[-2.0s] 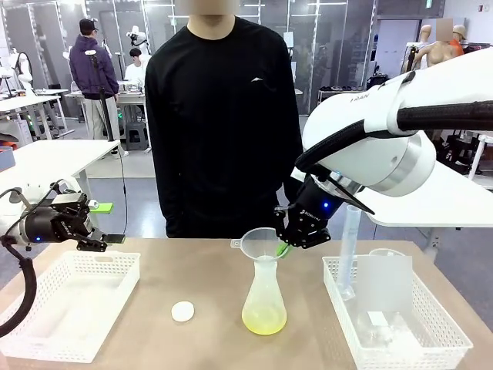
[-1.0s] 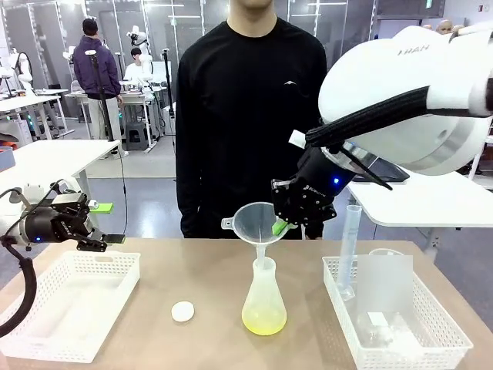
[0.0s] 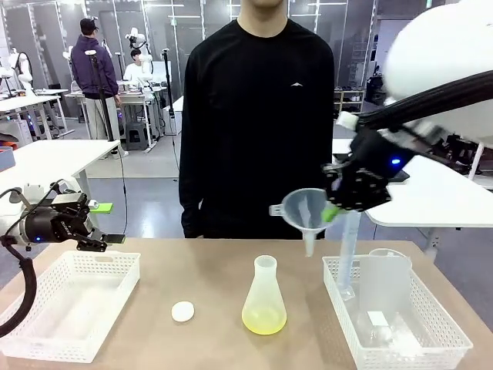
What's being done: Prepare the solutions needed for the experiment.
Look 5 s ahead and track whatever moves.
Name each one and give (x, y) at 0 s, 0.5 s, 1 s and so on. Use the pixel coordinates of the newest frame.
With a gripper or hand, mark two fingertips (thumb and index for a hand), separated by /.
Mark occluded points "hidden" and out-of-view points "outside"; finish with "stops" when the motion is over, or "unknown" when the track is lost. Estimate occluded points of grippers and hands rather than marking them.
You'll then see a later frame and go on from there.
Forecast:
clear plastic funnel: (307, 214) (383, 217) (395, 247) (393, 277) (392, 308) (389, 324) (388, 330) stops
conical flask with yellow liquid: (264, 301) (264, 301) (264, 301) (264, 301) (264, 301) (260, 298) (259, 266) (254, 253) (254, 232) (254, 215) (249, 220)
white screw cap: (183, 311) (183, 311) (183, 311) (183, 311) (183, 311) (183, 311) (183, 311) (183, 311) (183, 311) (183, 311) (214, 238)
hand on the left: outside outside (195, 237)/(190, 245) (226, 245)/(220, 263) (257, 254)/(250, 280) (258, 255)/(263, 281) (255, 223)/(265, 246) (251, 212)/(261, 234) (250, 196)/(257, 211) (215, 255)/(211, 271) (216, 229)/(214, 248)
hand on the right: outside outside (298, 241)/(303, 249) (297, 240)/(302, 246) (296, 238)/(301, 243) (293, 235)/(297, 240) (293, 237)/(298, 242) (287, 218)/(287, 225) (270, 200)/(268, 214) (250, 194)/(257, 208) (240, 201)/(251, 215)
robot's right gripper: (330, 219)/(329, 219) (404, 224)/(402, 224) (416, 254)/(415, 253) (414, 294)/(412, 293) (419, 307)/(402, 297) (427, 309)/(392, 290) (433, 309)/(390, 286) (433, 310)/(390, 286) (430, 305)/(387, 282) (388, 284)/(353, 254) (369, 258)/(352, 220)

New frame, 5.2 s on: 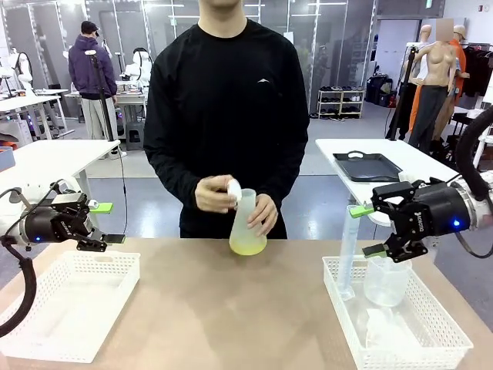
conical flask with yellow liquid: (247, 226) (231, 228) (228, 227) (230, 228) (231, 242) (230, 275) (225, 301) stops
white screw cap: (234, 190) (226, 194) (222, 193) (226, 194) (227, 207) (227, 239) (224, 264) stops
hand on the left: (232, 181)/(236, 200) (230, 188)/(221, 198) (230, 184)/(214, 189) (229, 184)/(218, 189) (235, 202)/(220, 215) (229, 231)/(222, 252) (223, 249)/(214, 267) (211, 234)/(206, 237) (227, 230)/(222, 235) (255, 236)/(251, 242) (291, 264)/(288, 271)
hand on the right: (240, 205)/(248, 221) (232, 202)/(227, 223) (229, 200)/(222, 220) (233, 200)/(227, 220) (244, 208)/(241, 223) (271, 220)/(273, 226) (286, 227)/(287, 230) (282, 230)/(280, 234) (281, 224)/(282, 229) (287, 218)/(288, 223) (306, 212)/(303, 217)
robot's left gripper: (113, 210)/(124, 237) (113, 210)/(124, 237) (113, 210)/(124, 237) (113, 210)/(124, 237) (113, 210)/(124, 237) (113, 210)/(124, 237) (113, 210)/(124, 237) (123, 202)/(135, 229) (175, 178)/(186, 198) (196, 184)/(205, 195) (193, 181)/(202, 193)
robot's right gripper: (363, 253)/(351, 215) (358, 243)/(357, 203) stops

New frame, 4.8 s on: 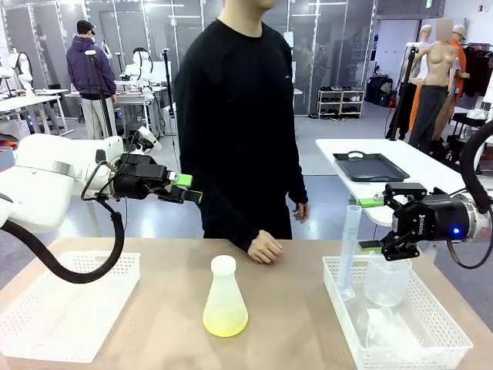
clear plastic funnel: (387, 331) (387, 331) (387, 331) (385, 327) (378, 252) (373, 180) (372, 165) (375, 166) stops
white perforated basket: (394, 314) (394, 314) (394, 314) (391, 311) (381, 244) (366, 175) (366, 160) (369, 161) stops
clear graduated cylinder: (348, 253) (348, 253) (348, 253) (348, 249) (347, 199) (338, 148) (348, 138) (353, 142) stops
clear plastic beaker: (387, 277) (387, 277) (387, 277) (387, 274) (376, 217) (360, 157) (366, 147) (371, 151) stops
hand on the left: (281, 247)/(279, 254) (306, 289)/(303, 296) (393, 342)/(402, 368) (399, 348)/(388, 362) (383, 261)/(377, 277) (371, 183)/(364, 196) (370, 164)/(365, 175) (373, 163)/(369, 174) (376, 164)/(370, 174) (378, 165)/(370, 174) (381, 165)/(373, 174)
hand on the right: (298, 215)/(297, 220) (319, 207)/(313, 212) (339, 236)/(330, 247) (339, 247)/(345, 254) (356, 201)/(352, 213) (336, 150)/(331, 161) outside outside outside outside outside
robot's left gripper: (192, 181)/(201, 194) (200, 178)/(211, 180) (213, 190)/(223, 186) (210, 188)/(220, 184) (200, 217)/(217, 199) (202, 221)/(219, 202) (203, 237)/(222, 219) (201, 256)/(227, 240) (205, 259)/(234, 243) (207, 266)/(238, 251) (207, 266)/(238, 251)

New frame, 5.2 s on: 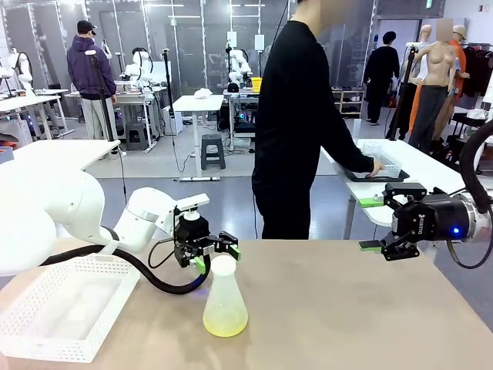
conical flask with yellow liquid: (225, 301) (225, 301) (225, 301) (225, 301) (226, 301) (226, 301) (226, 299) (226, 298) (226, 276) (189, 247) (123, 233)
white screw cap: (223, 264) (223, 264) (223, 264) (223, 264) (224, 264) (225, 264) (224, 263) (223, 261) (223, 238) (183, 207) (110, 193)
robot's left gripper: (207, 268)/(239, 254) (214, 276)/(248, 263) (214, 282)/(249, 271) (211, 287)/(248, 276) (216, 296)/(253, 283) (221, 293)/(247, 282) (232, 289)/(240, 285) (233, 285)/(239, 283) (236, 260)/(245, 256) (200, 226)/(209, 222) (130, 214)/(139, 208)

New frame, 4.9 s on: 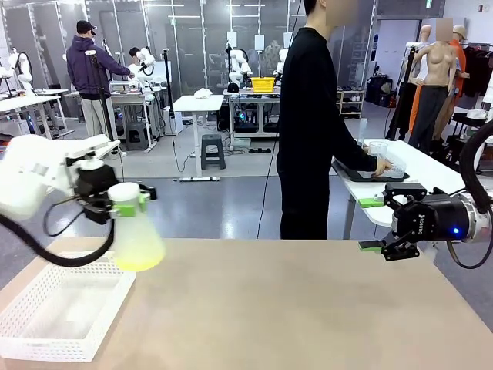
conical flask with yellow liquid: (135, 232) (82, 245) (60, 255) (55, 261) (63, 274) (67, 284) (71, 290) stops
white screw cap: (124, 192) (65, 207) (41, 218) (36, 224) (46, 240) (54, 249) (59, 255) (62, 258) stops
robot's left gripper: (143, 214)/(152, 209) (87, 226)/(95, 220) (59, 232)/(65, 225) (61, 238)/(68, 232) (69, 256)/(75, 250) (75, 266)/(81, 260) (80, 272)/(86, 266) (79, 275)/(89, 266) (67, 281)/(89, 262) (52, 283)/(78, 261) (52, 284)/(80, 260)

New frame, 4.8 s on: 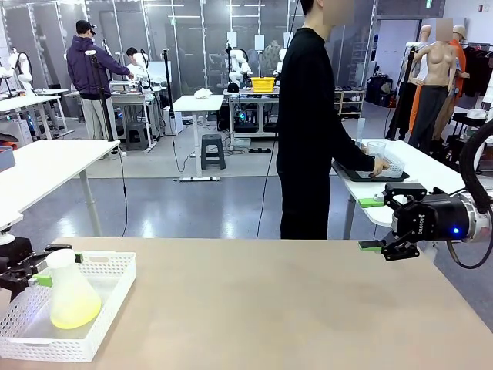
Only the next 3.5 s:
robot's left gripper: (52, 284)/(80, 260) (52, 284)/(80, 260) (30, 283)/(59, 260) outside/(6, 257) outside/(3, 251) outside/(4, 252) outside/(18, 257) outside/(16, 251)

